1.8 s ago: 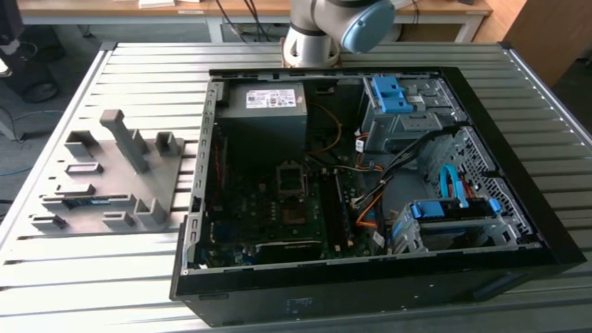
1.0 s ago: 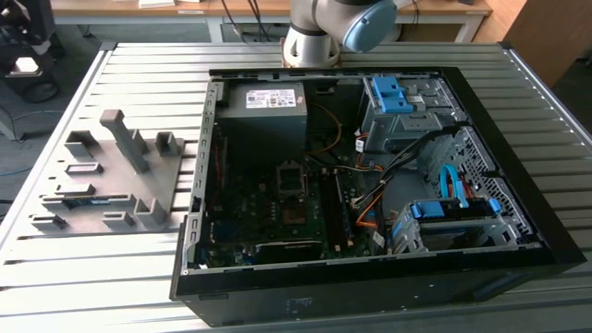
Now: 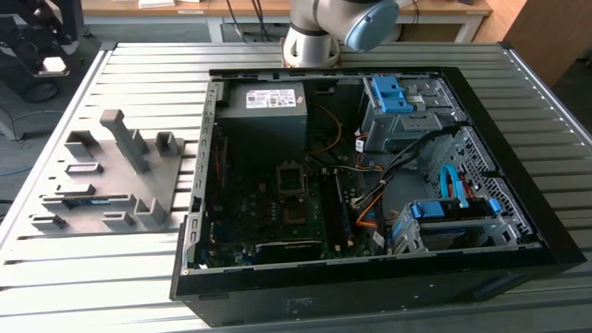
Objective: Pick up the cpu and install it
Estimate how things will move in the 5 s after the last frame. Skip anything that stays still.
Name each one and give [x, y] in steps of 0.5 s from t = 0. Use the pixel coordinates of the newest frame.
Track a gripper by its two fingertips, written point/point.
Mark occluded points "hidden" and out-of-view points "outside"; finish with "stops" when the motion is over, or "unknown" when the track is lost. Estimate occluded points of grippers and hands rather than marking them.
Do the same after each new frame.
square silver CPU: [54, 66] [66, 65] [80, 65] [96, 65] [109, 64] [121, 64] [133, 64] [142, 64] [151, 64] [160, 64] [171, 64]
gripper: [77, 75]/[46, 77] [89, 75]/[57, 77] [100, 75]/[69, 76] [117, 74]/[86, 76] [127, 73]/[97, 75] [139, 73]/[108, 75] [150, 73]/[119, 74] [160, 72]/[129, 74] [169, 72]/[139, 74] [178, 72]/[148, 73] [188, 71]/[158, 73]

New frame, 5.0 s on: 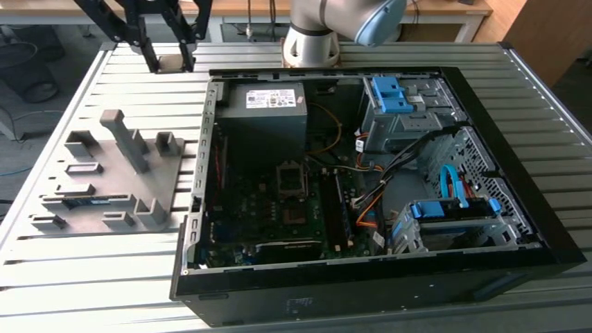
square silver CPU: [171, 64] [182, 64] [193, 63] [203, 63] [214, 63] [225, 63] [234, 63] [242, 62] [251, 62] [261, 62] [271, 62]
gripper: [188, 71]/[158, 73] [198, 71]/[168, 73] [208, 70]/[179, 72] [221, 70]/[191, 72] [231, 70]/[202, 71] [241, 69]/[211, 71] [249, 69]/[220, 71] [258, 69]/[229, 70] [266, 68]/[237, 70] [275, 68]/[246, 70] [285, 68]/[256, 69]

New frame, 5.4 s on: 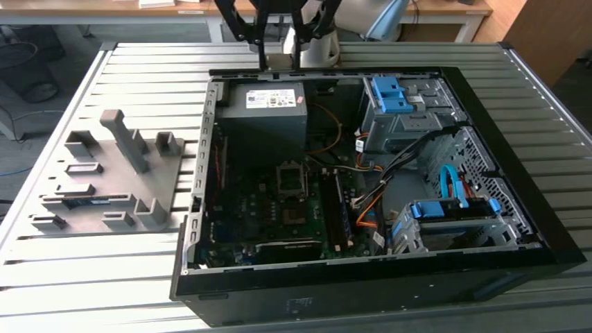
square silver CPU: [279, 62] [288, 62] [296, 62] [305, 62] [315, 62] [325, 62] [327, 62] [327, 64] [327, 69] [327, 74] [327, 79]
gripper: [293, 68]/[264, 69] [302, 67]/[273, 69] [310, 67]/[282, 68] [319, 67]/[291, 68] [328, 66]/[300, 68] [337, 66]/[309, 68] [339, 66]/[311, 68] [339, 67]/[311, 68] [340, 72]/[312, 73] [339, 79]/[312, 80] [339, 83]/[312, 85]

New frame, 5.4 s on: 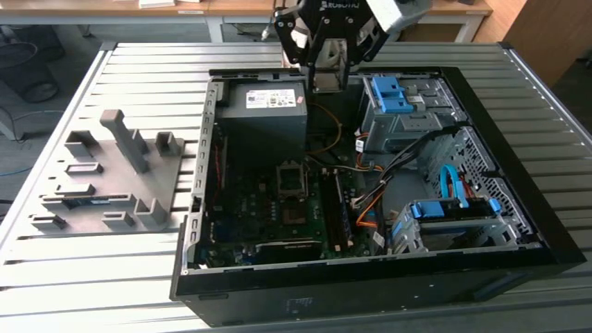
square silver CPU: [327, 83] [327, 86] [327, 89] [327, 92] [326, 95] [326, 98] [326, 101] [325, 104] [325, 107] [325, 110] [324, 113]
gripper: [339, 86]/[312, 88] [339, 89]/[312, 91] [339, 93]/[312, 94] [339, 95]/[312, 97] [339, 98]/[312, 100] [339, 101]/[312, 103] [339, 105]/[312, 107] [339, 108]/[312, 110] [338, 110]/[312, 112] [338, 113]/[312, 115] [338, 116]/[312, 118]

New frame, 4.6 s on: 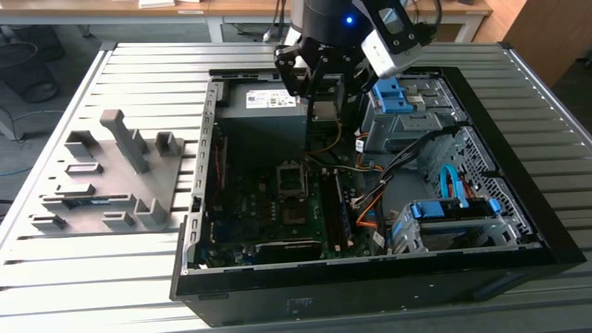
square silver CPU: [325, 111] [324, 114] [324, 117] [324, 123] [324, 131] [325, 137] [325, 142] [326, 145] [326, 149] [326, 152] [326, 155]
gripper: [338, 114]/[312, 116] [338, 116]/[312, 118] [337, 120]/[312, 121] [338, 125]/[312, 127] [338, 133]/[312, 135] [339, 140]/[313, 142] [339, 144]/[313, 146] [339, 148]/[313, 150] [339, 152]/[313, 154] [339, 155]/[313, 157] [338, 158]/[313, 160]

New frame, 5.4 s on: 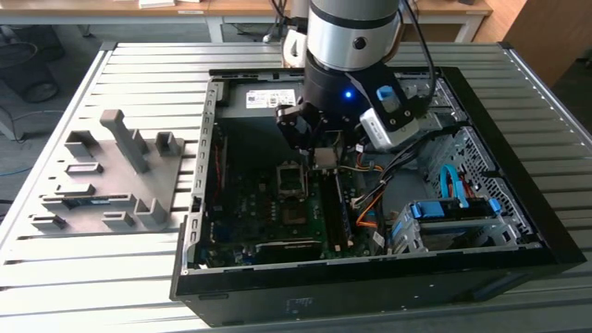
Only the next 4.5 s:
square silver CPU: [326, 158] [325, 161] [325, 164] [325, 167] [325, 170] [324, 173] [324, 176] [324, 177] [321, 178] [317, 179]
gripper: [338, 161]/[313, 163] [338, 164]/[313, 166] [338, 167]/[313, 169] [338, 170]/[313, 172] [338, 173]/[313, 175] [338, 176]/[313, 178] [337, 179]/[313, 181] [337, 180]/[313, 182] [335, 181]/[311, 184] [330, 182]/[306, 184]

